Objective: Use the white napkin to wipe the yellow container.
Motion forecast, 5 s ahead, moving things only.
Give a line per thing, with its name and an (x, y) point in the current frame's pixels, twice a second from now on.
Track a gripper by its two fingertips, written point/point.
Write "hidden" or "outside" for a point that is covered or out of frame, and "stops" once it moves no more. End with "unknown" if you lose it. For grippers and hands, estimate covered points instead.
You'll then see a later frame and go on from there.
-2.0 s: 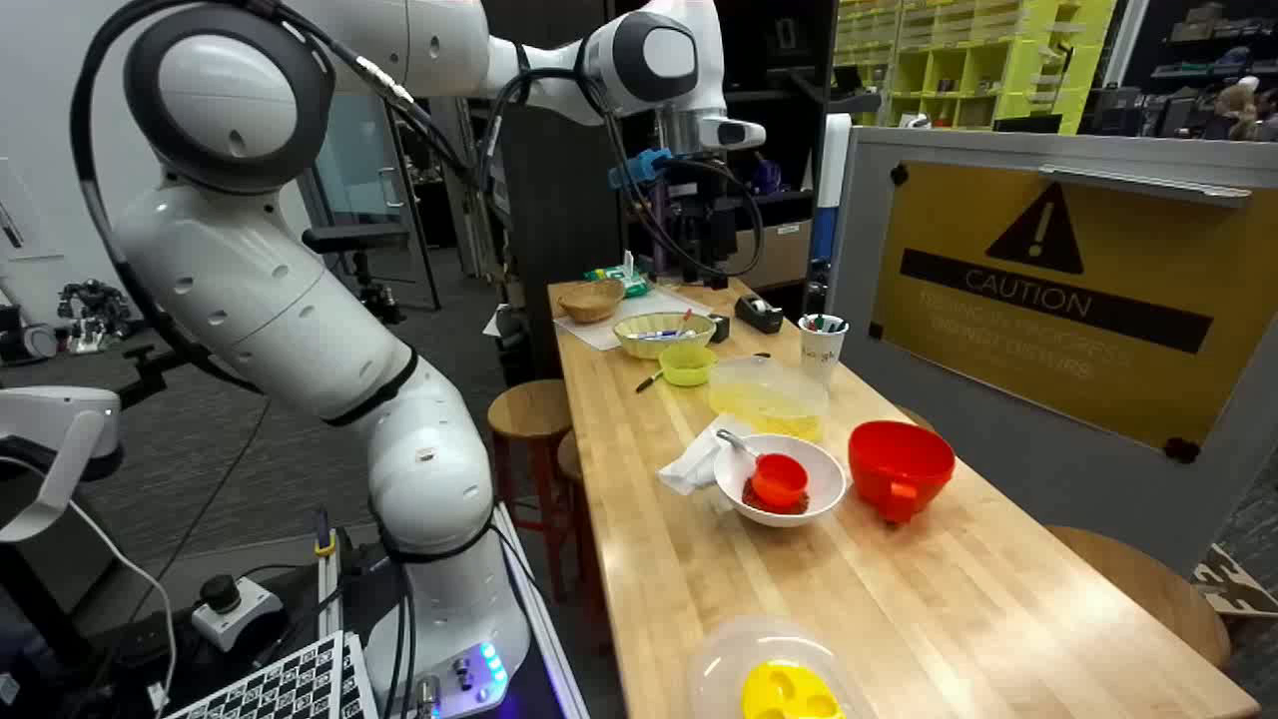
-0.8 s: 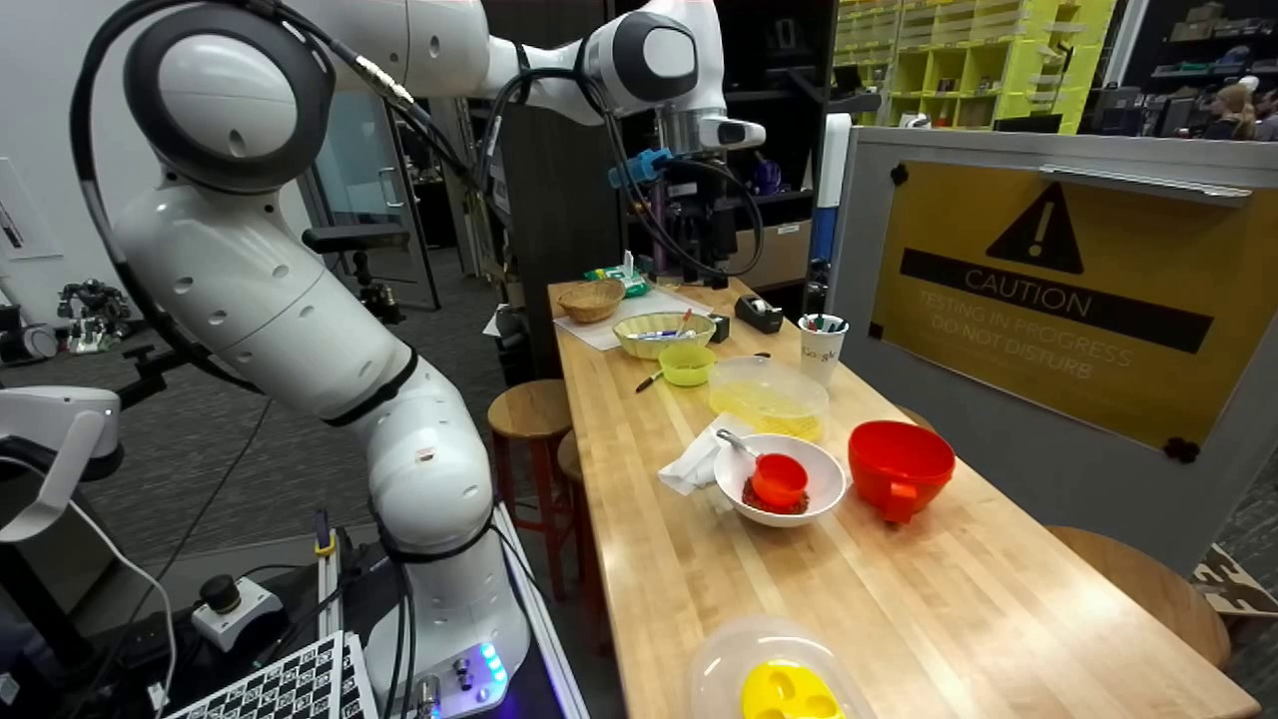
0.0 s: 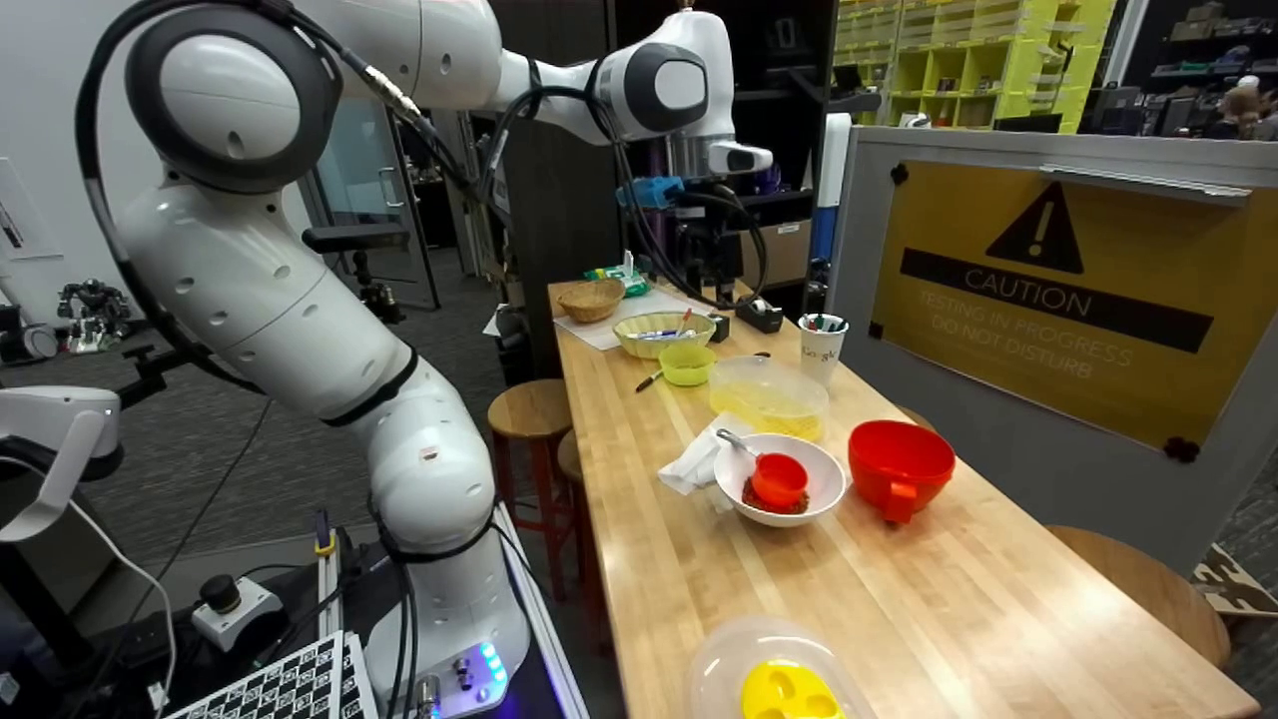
gripper: (725, 309)/(696, 297) (727, 332)/(694, 318) (724, 341)/(688, 327) (728, 342)/(689, 329) (713, 366)/(675, 352) (691, 378)/(654, 366) (691, 394)/(655, 381) (705, 409)/(669, 396) (713, 425)/(679, 409) (716, 431)/(681, 415) (720, 438)/(685, 421)

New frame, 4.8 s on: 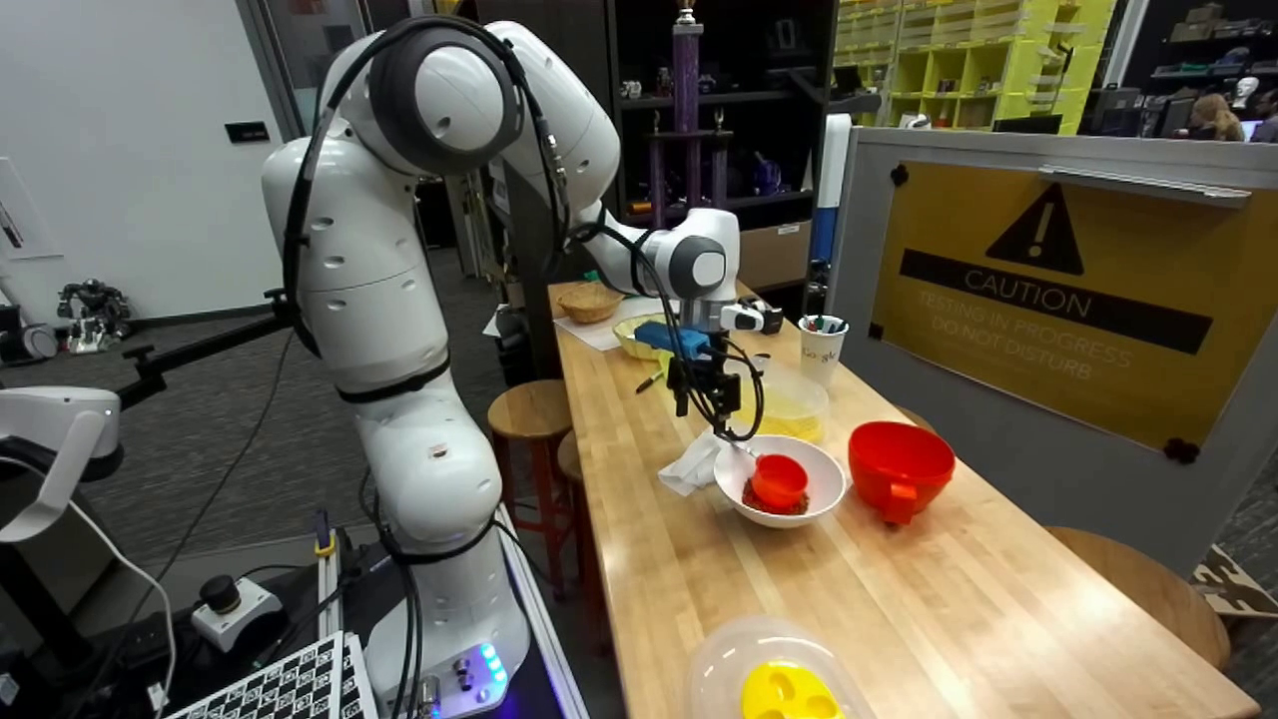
white napkin: (703, 455) (703, 455) (703, 455) (703, 455) (703, 457) (703, 458) (704, 456) (707, 441) (711, 427) (717, 404) (721, 382)
gripper: (718, 431)/(684, 415) (724, 449)/(691, 430) (729, 449)/(697, 430) (727, 452)/(694, 434) (719, 455)/(695, 441) (709, 451)/(704, 449) (709, 449)/(708, 448) (718, 433)/(717, 433) (723, 407)/(723, 407) (728, 380)/(727, 380) (727, 360)/(727, 360)

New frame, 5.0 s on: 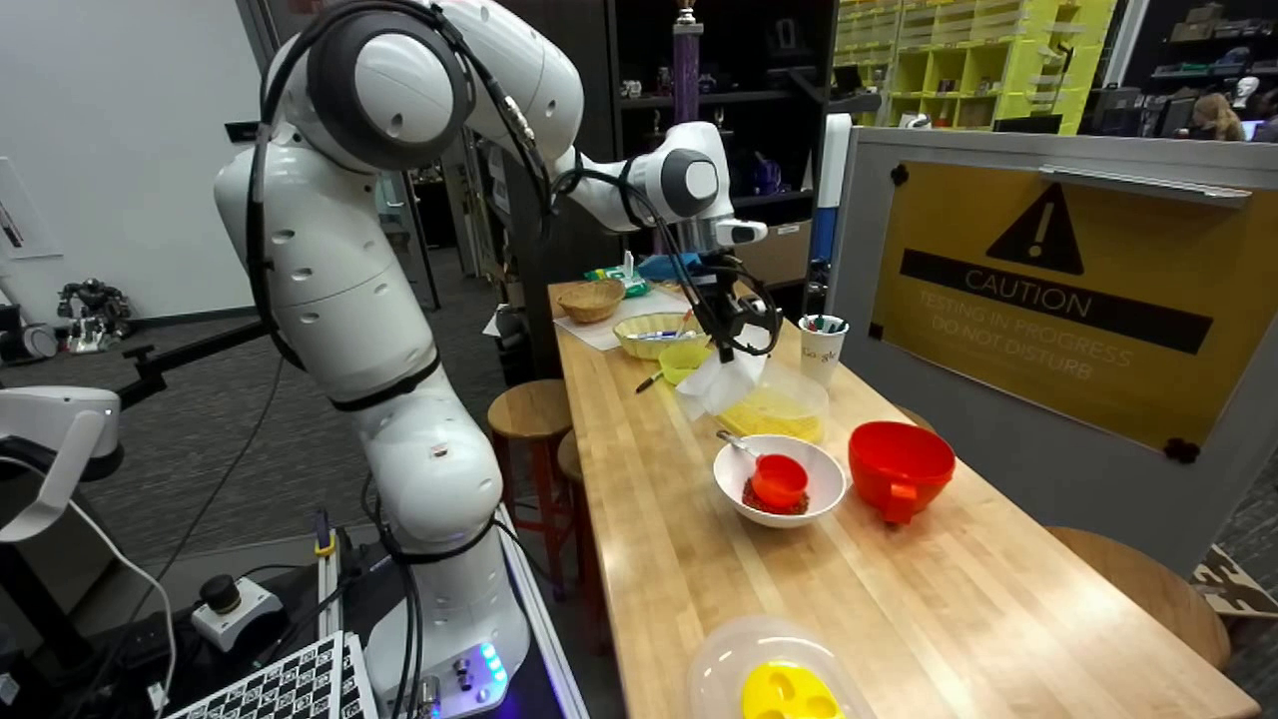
white napkin: (721, 382) (738, 378) (751, 376) (738, 384) (724, 391) (719, 391) (716, 387) (708, 382) (698, 377) (691, 373) (703, 376)
gripper: (727, 360)/(727, 360) (739, 362)/(738, 362) (761, 355)/(760, 355) (754, 367)/(754, 366) (728, 380)/(728, 380) (722, 385)/(721, 385) (722, 374)/(722, 373) (713, 367)/(713, 367) (702, 363)/(701, 363) (691, 359)/(690, 359) (709, 365)/(708, 365)

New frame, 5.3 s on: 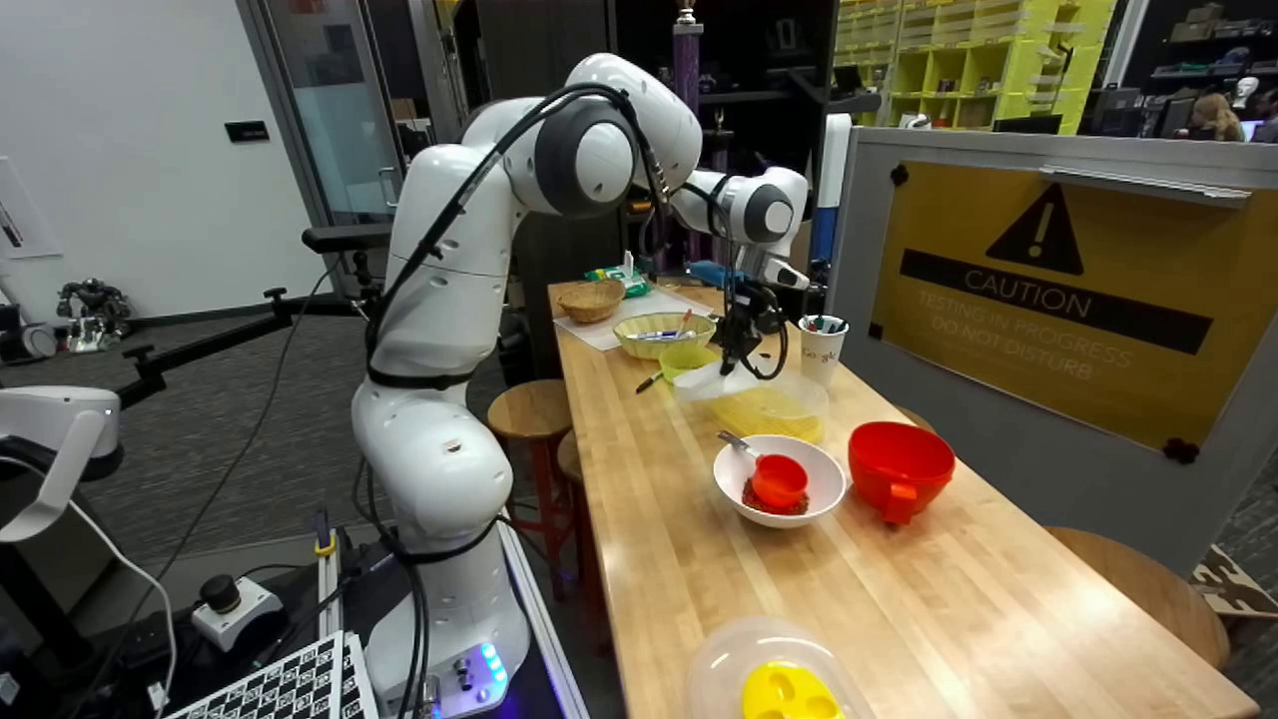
white napkin: (717, 382) (733, 388) (748, 395) (751, 396) (729, 386) (716, 379) (719, 377) (727, 379) (730, 387) (722, 386) (709, 379)
gripper: (724, 373)/(724, 373) (741, 383)/(741, 382) (759, 391)/(758, 391) (759, 392)/(759, 392) (729, 380)/(728, 380) (718, 376)/(718, 376) (725, 376)/(725, 376) (735, 371)/(735, 370) (740, 385)/(740, 385) (729, 380)/(729, 380) (716, 371)/(716, 371)

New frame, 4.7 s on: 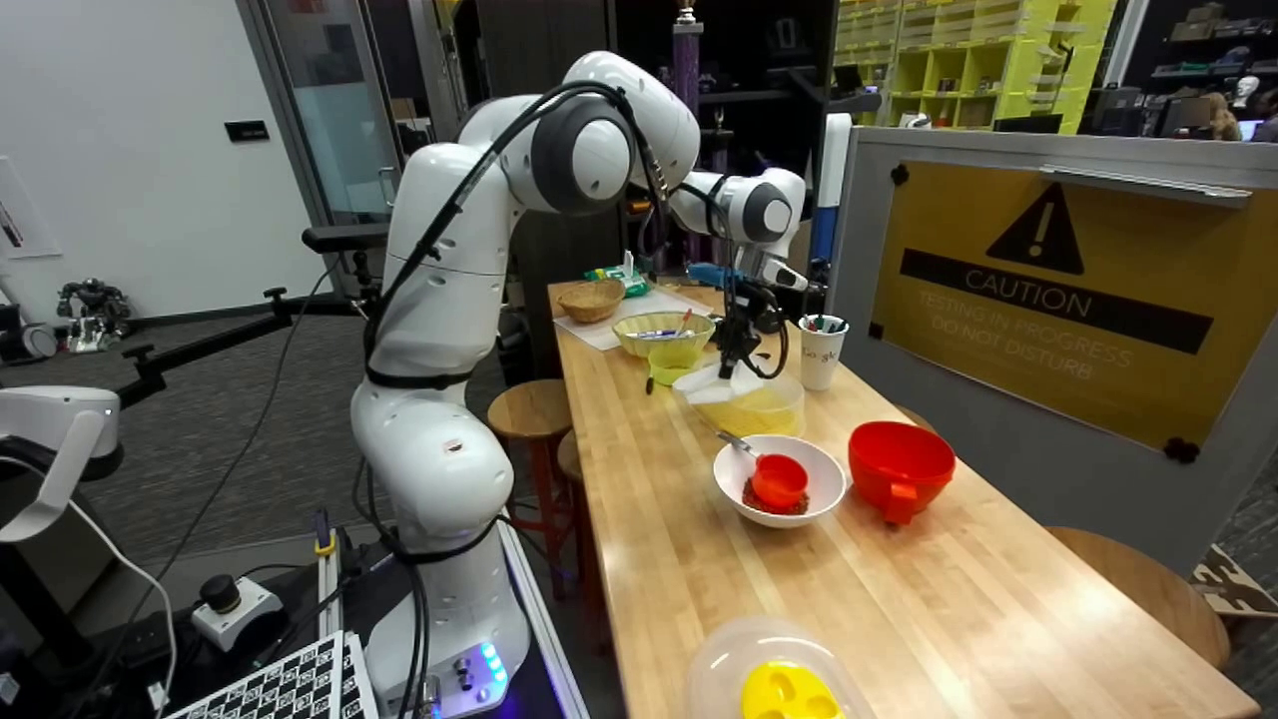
white napkin: (715, 383) (706, 377) (690, 371) (677, 365) (690, 366) (718, 372) (739, 382) (734, 384) (710, 376) (693, 371) (693, 370)
gripper: (723, 377)/(723, 376) (713, 369)/(713, 369) (698, 362)/(697, 362) (681, 351)/(680, 351) (688, 352)/(688, 352) (726, 366)/(726, 366) (751, 386)/(750, 385) (750, 387)/(750, 387) (715, 371)/(715, 371) (695, 361)/(695, 361) (699, 362)/(698, 362)

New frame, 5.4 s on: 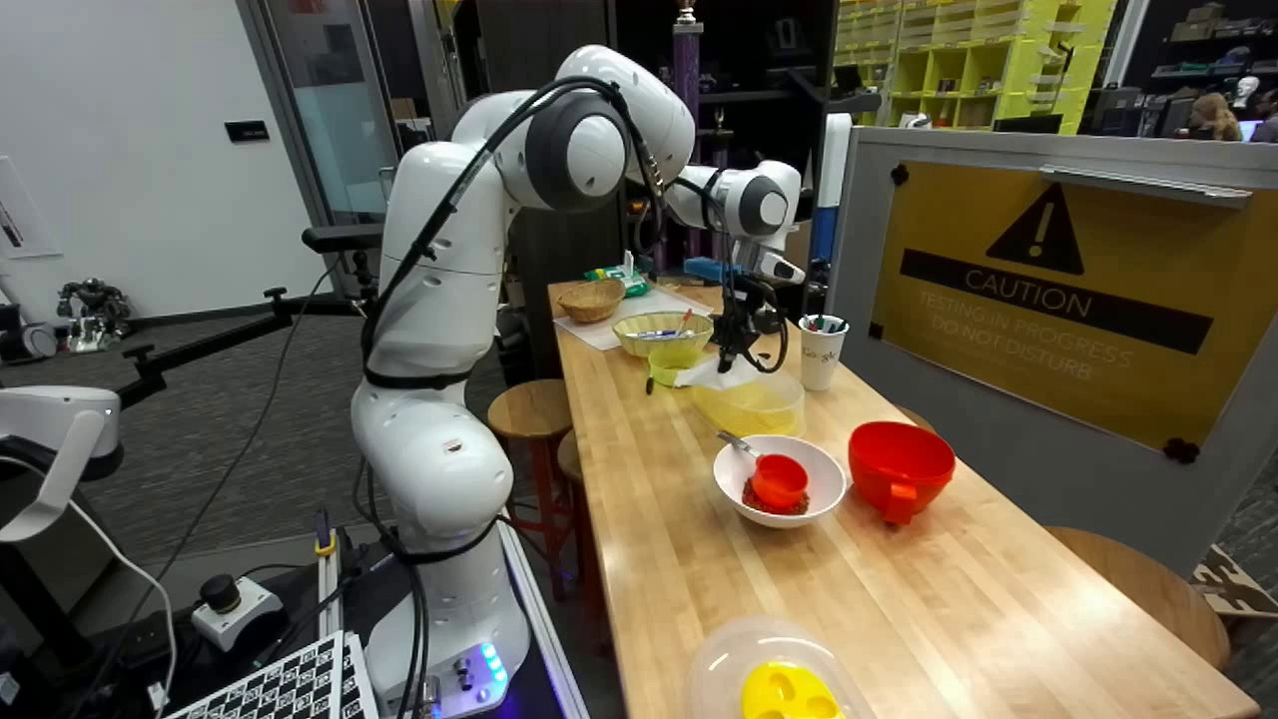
white napkin: (717, 373) (741, 386) (739, 389) (713, 380) (687, 372) (689, 369) (689, 367) (693, 370) (707, 377) stops
gripper: (722, 371)/(722, 371) (752, 389)/(751, 388) (749, 392)/(749, 391) (710, 373)/(710, 373) (694, 364)/(693, 364) (695, 360)/(694, 360) (695, 357)/(695, 357) (699, 358)/(693, 356) (710, 357)/(689, 350) (728, 344)/(702, 336) (728, 347)/(702, 339)

